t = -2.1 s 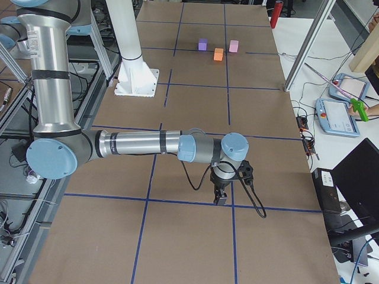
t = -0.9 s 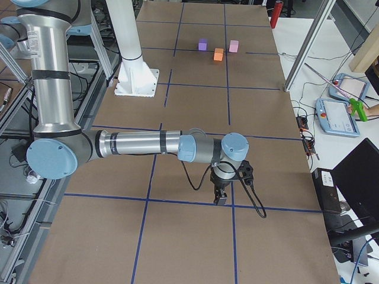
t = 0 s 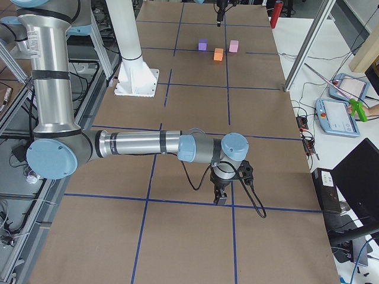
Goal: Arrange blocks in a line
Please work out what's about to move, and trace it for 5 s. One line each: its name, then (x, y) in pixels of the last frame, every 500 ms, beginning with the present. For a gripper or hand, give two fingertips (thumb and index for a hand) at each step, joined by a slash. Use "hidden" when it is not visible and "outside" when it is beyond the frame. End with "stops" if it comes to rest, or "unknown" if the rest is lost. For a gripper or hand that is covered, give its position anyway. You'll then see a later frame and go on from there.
orange block: (219, 54) (219, 54) (219, 54) (219, 54) (219, 54) (219, 54) (219, 54) (219, 54) (219, 54) (221, 52) (222, 47)
robot's left gripper: (219, 24)/(216, 29) (218, 32)/(215, 38) (215, 41)/(213, 46) (214, 47)/(212, 53) (214, 51)/(212, 56) (215, 51)/(213, 57) (215, 52)/(214, 57) (216, 53)/(214, 59) (217, 53)/(215, 59) (217, 55)/(215, 59) (220, 46)/(219, 50)

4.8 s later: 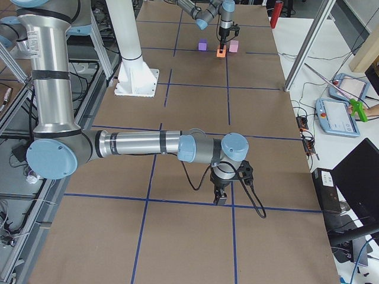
orange block: (221, 51) (223, 39) (224, 29) (224, 29) (224, 33) (224, 35) (223, 38) (221, 40) (220, 41) (219, 42) (218, 44)
robot's left gripper: (219, 52)/(218, 55) (221, 36)/(220, 40) (223, 29)/(221, 32) (222, 29)/(220, 33) (223, 33)/(222, 37) (221, 36)/(220, 40) (220, 39)/(219, 43) (219, 41)/(218, 44) (217, 42)/(217, 45) stops

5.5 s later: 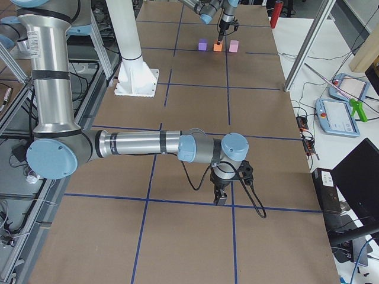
human hand: outside outside outside outside outside outside outside (375, 97)/(374, 100) (360, 102)/(354, 106) (356, 104)/(349, 108) (355, 105)/(350, 109)
robot's left gripper: (217, 42)/(215, 47) (217, 42)/(216, 47) (219, 35)/(218, 40) (226, 19)/(223, 24) outside/(218, 2) outside outside stops

